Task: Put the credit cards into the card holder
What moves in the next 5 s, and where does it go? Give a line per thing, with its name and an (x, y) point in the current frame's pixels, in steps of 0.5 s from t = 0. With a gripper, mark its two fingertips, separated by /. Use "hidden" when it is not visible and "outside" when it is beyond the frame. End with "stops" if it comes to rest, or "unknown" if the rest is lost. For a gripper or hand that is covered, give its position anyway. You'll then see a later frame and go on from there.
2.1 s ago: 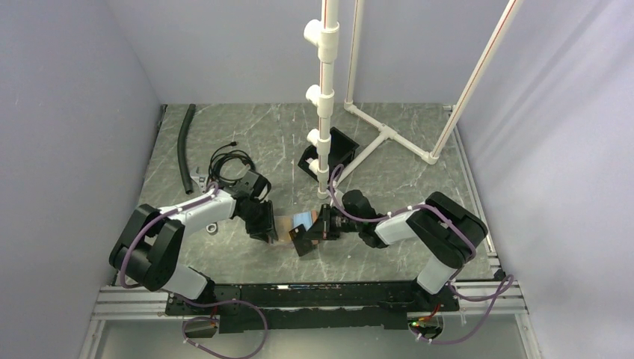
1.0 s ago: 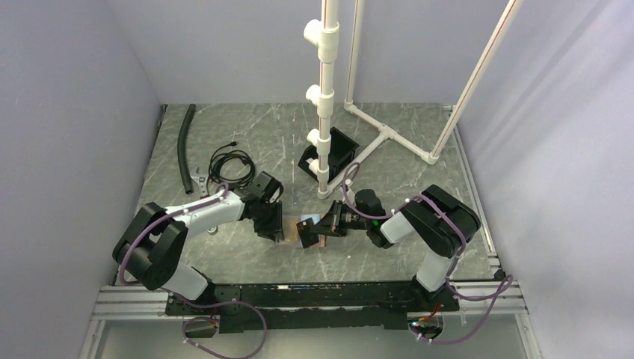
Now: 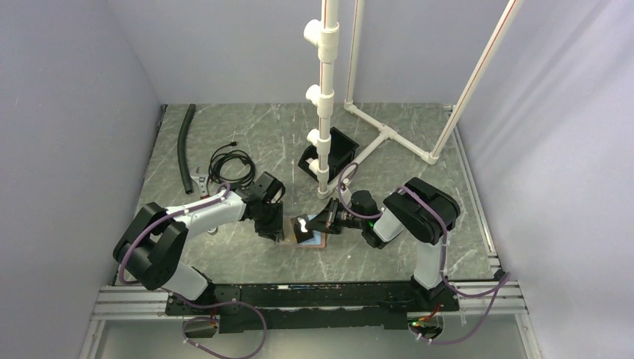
robot's right gripper: (305, 224)/(306, 225) (304, 223)/(304, 223) (308, 223)/(308, 223) (311, 223)/(311, 223) (313, 223)/(313, 223) (311, 223)/(311, 223) (311, 224)/(313, 225) (304, 225)/(306, 225) (302, 230)/(313, 229) (298, 231)/(310, 227) (289, 234)/(301, 227)

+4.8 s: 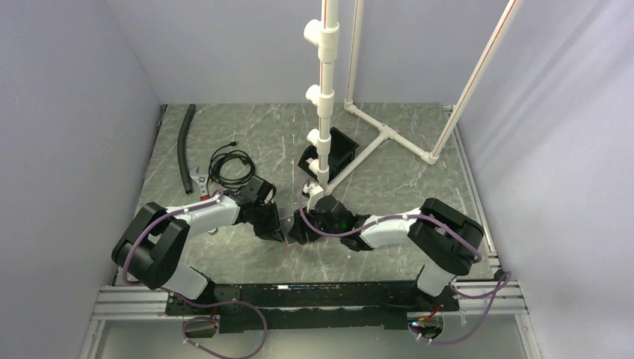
robot's left gripper: (282, 239)/(284, 238) (275, 239)/(282, 237) (270, 242)/(276, 240) (275, 241)/(277, 241) (286, 241)/(288, 241) (272, 244)/(281, 241) (268, 241)/(274, 239) (269, 237)/(274, 234) (273, 234)/(275, 232) stops
robot's right gripper: (289, 235)/(300, 228) (306, 218)/(323, 211) (323, 215)/(339, 215) (316, 218)/(325, 221) (301, 223)/(309, 224) (295, 234)/(302, 234) (295, 238)/(295, 237) stops

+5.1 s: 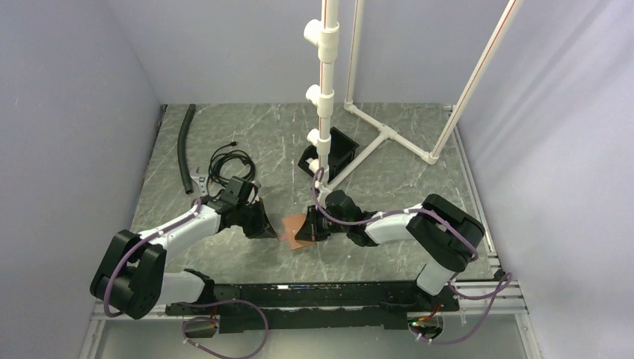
robot's left gripper: (276, 235)/(276, 235) (276, 234)/(276, 234) (282, 228)/(282, 228) (288, 226)/(288, 226) (291, 225)/(291, 225) (294, 225)/(294, 225) (295, 224)/(295, 224) (296, 222)/(296, 222) (297, 221)/(297, 221) (299, 222)/(299, 222) (302, 225)/(302, 225)
robot's right gripper: (296, 237)/(297, 237) (300, 236)/(300, 236) (295, 235)/(295, 235) (293, 234)/(294, 234) (298, 235)/(299, 234) (307, 233)/(314, 232) stops

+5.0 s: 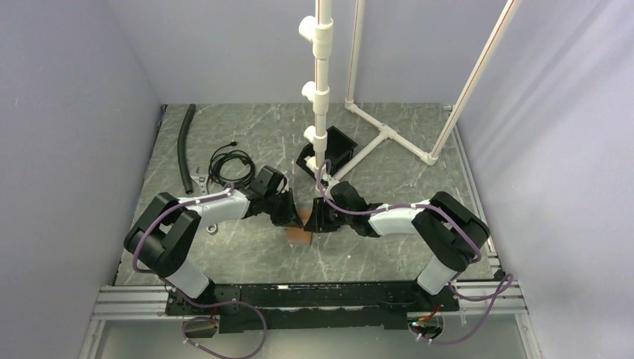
robot's left gripper: (302, 225)/(302, 225) (294, 206)/(306, 204) (283, 222)/(292, 222) (283, 222)/(288, 222) (284, 223)/(286, 223) (288, 222)/(288, 222) (293, 222)/(293, 222) stops

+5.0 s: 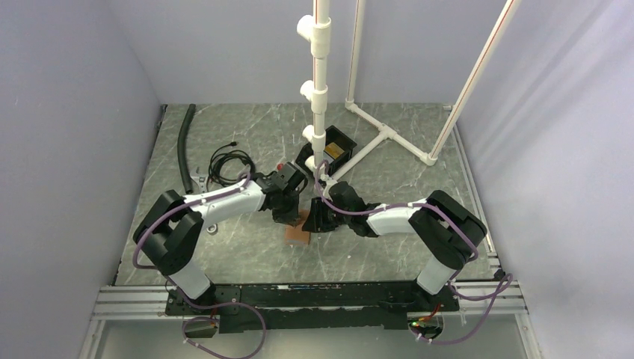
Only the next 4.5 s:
brown leather card holder: (297, 227) (298, 227) (297, 227) (297, 227) (297, 227) (298, 227) (296, 227) (291, 225) (262, 219) (242, 234)
robot's left gripper: (296, 224)/(296, 224) (297, 223)/(297, 223) (295, 222)/(295, 222) (295, 221)/(295, 221) (296, 221)/(296, 221) (302, 222)/(302, 222) (295, 220)/(301, 219) (269, 220)/(287, 216) (221, 219)/(243, 213) (180, 222)/(204, 213)
robot's right gripper: (303, 229)/(309, 227) (303, 227)/(308, 227) (303, 226)/(307, 227) (303, 226)/(306, 227) (303, 226)/(306, 227) (303, 226)/(306, 227) (299, 227)/(308, 227) (294, 234)/(308, 231) (262, 226)/(274, 217) (248, 241)/(259, 222)

